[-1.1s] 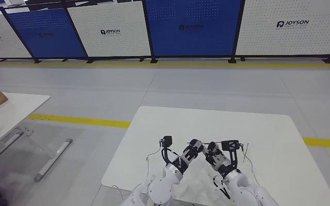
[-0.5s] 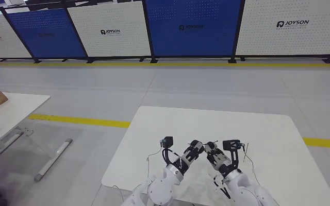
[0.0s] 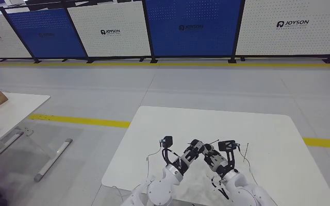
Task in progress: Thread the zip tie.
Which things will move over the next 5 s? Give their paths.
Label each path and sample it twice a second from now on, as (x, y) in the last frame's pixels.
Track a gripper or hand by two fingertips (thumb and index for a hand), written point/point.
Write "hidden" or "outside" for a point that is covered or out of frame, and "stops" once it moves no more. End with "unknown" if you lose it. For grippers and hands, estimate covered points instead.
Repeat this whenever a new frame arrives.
black zip tie: (204, 144) (202, 144) (199, 145) (197, 145) (197, 144) (195, 142) (186, 138) (181, 137) (178, 136) stops
robot's left gripper: (203, 140)/(203, 140) (202, 141)/(202, 140) (201, 141)/(201, 141) (202, 140)/(202, 140) (202, 140)/(202, 140) (195, 138)/(195, 137) (185, 134)/(186, 134) (185, 134)/(185, 134) (180, 132)/(180, 132) stops
robot's right gripper: (201, 146)/(201, 146) (199, 149)/(199, 149) (196, 152)/(196, 152) (196, 153)/(196, 153) (196, 154)/(196, 154) (202, 147)/(216, 147) (244, 145)/(254, 150) stops

